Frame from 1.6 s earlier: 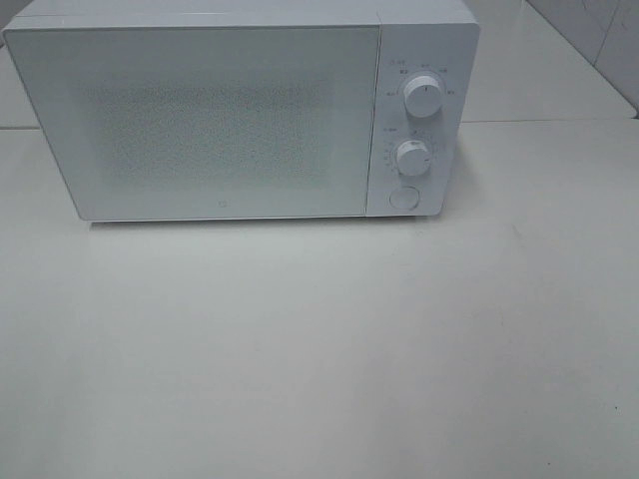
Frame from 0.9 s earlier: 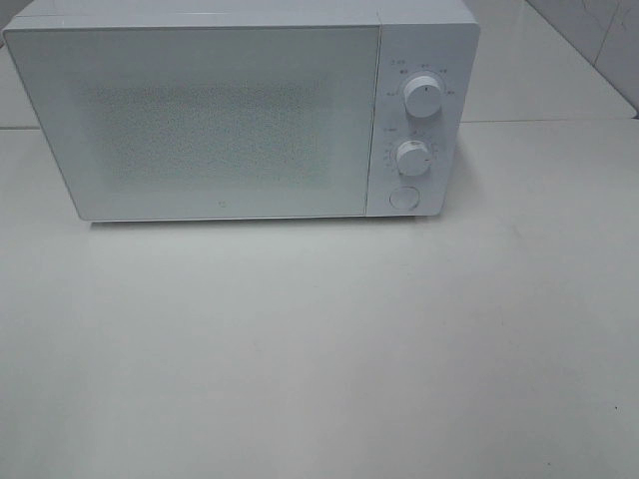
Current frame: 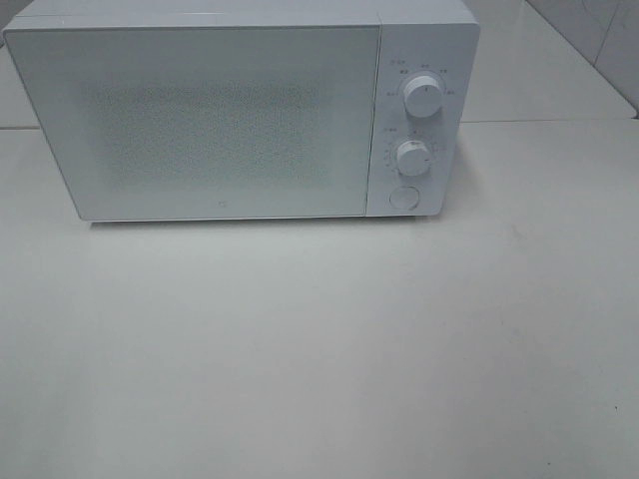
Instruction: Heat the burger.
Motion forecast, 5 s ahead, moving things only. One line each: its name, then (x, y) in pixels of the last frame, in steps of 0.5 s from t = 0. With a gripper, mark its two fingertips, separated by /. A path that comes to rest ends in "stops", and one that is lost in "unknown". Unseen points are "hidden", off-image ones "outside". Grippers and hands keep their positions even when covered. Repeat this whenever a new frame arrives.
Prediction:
right gripper: outside outside outside outside outside (481, 165)/(489, 163) (418, 193)/(426, 193) (406, 198)/(414, 199) (420, 205)/(423, 210) (426, 217)/(426, 224) (419, 207)/(419, 214)

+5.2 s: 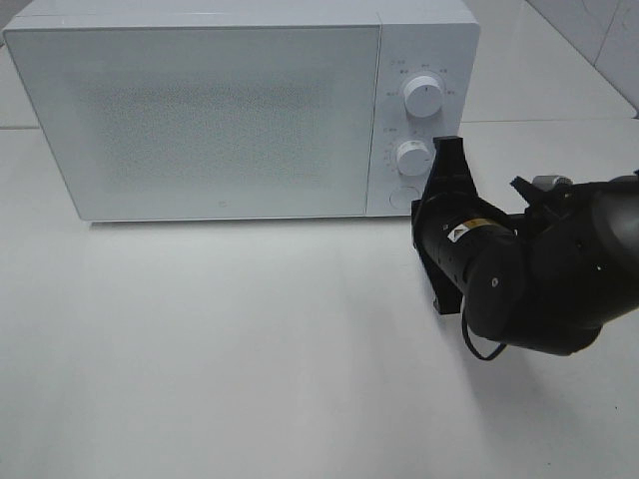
white microwave door: (206, 124) (206, 124) (206, 124) (206, 124) (206, 124) (206, 124) (206, 124) (206, 124) (202, 140) (156, 196) (96, 233)
right gripper: (416, 203)/(416, 210) (401, 197)/(401, 204) (397, 192)/(397, 199) (398, 193)/(398, 200) (399, 194)/(399, 201) (406, 196)/(406, 203) (406, 192)/(406, 199) (403, 194)/(403, 201) (401, 193)/(401, 200) (401, 193)/(401, 200) (404, 186)/(404, 193)

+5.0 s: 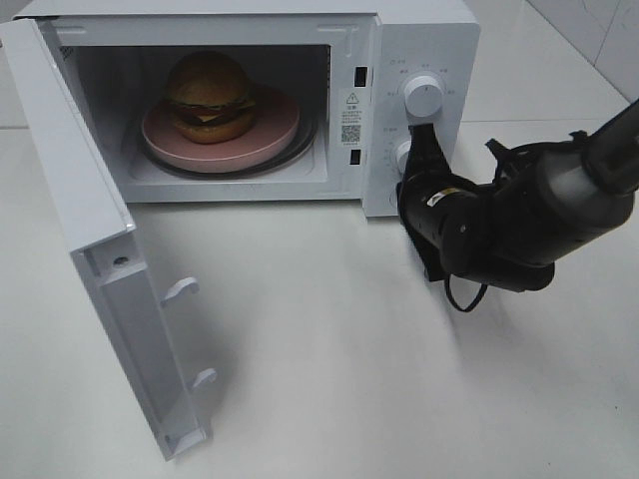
white microwave door: (96, 233) (91, 235) (85, 237) (80, 239) stops
right gripper: (404, 186)/(404, 193) (400, 178)/(392, 197) (396, 170)/(379, 201) (391, 163)/(366, 205) (366, 135)/(354, 183) (341, 108)/(342, 161) (310, 111)/(317, 168) (283, 119)/(290, 173) (257, 127)/(263, 178) (244, 135)/(249, 184) (239, 145)/(244, 187)

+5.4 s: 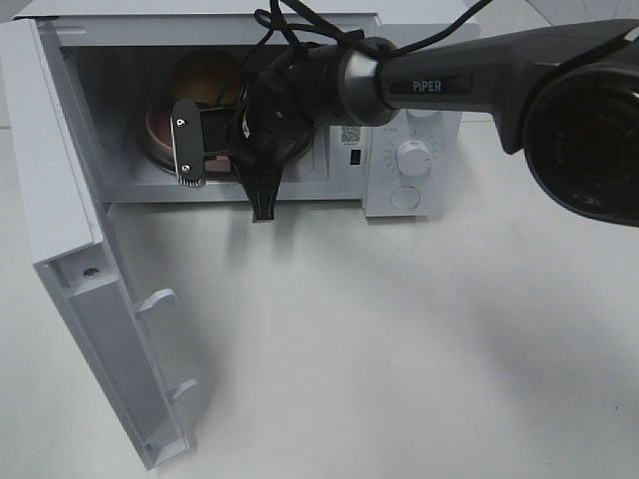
pink plate: (225, 127) (240, 128) (242, 128) (236, 135) (248, 174) (283, 213) (344, 231) (423, 242) (503, 240) (583, 238) (635, 245)
burger: (212, 95) (232, 93) (236, 91) (229, 99) (236, 136) (271, 169) (334, 179) (419, 189) (503, 192) (587, 196) (637, 200)
right gripper: (238, 156)/(240, 173) (247, 160)/(248, 173) (255, 158)/(257, 169) (267, 161)/(270, 172) (291, 194)/(295, 207) (336, 228)/(340, 242) (411, 249)/(415, 264) (489, 263)/(494, 280) (547, 263)/(550, 280) (604, 264)/(605, 280) (637, 277)/(637, 293)

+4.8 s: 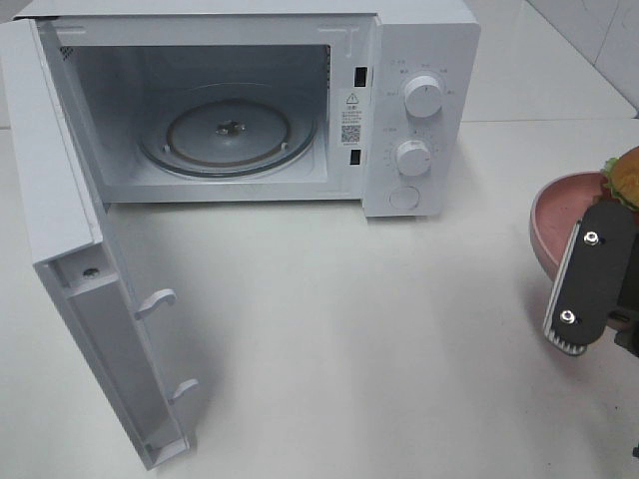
pink plate: (631, 237) (635, 247) (635, 235) hidden (637, 324) stops
right gripper: (637, 264)/(637, 280) (637, 279)/(637, 294) (620, 251)/(613, 265) (624, 259)/(618, 272) (616, 293)/(610, 306) (609, 322)/(603, 335) (614, 326)/(582, 351) (615, 303)/(569, 329) (629, 291)/(593, 322) outside outside

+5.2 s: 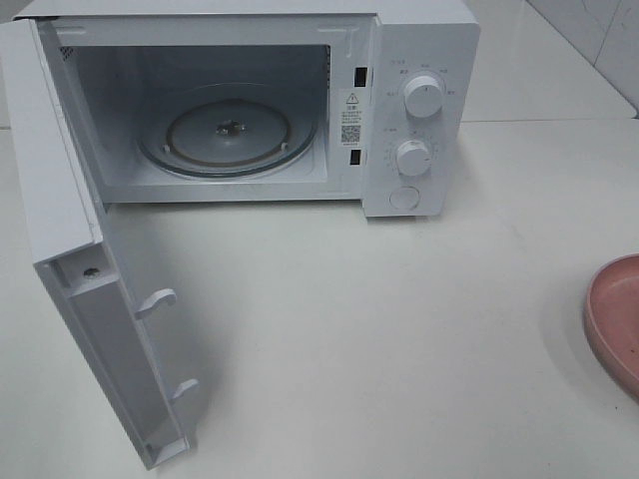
white microwave door: (80, 239) (80, 239) (80, 239) (80, 239) (80, 239) (80, 239) (80, 239) (80, 239) (80, 239) (91, 234) (135, 211)

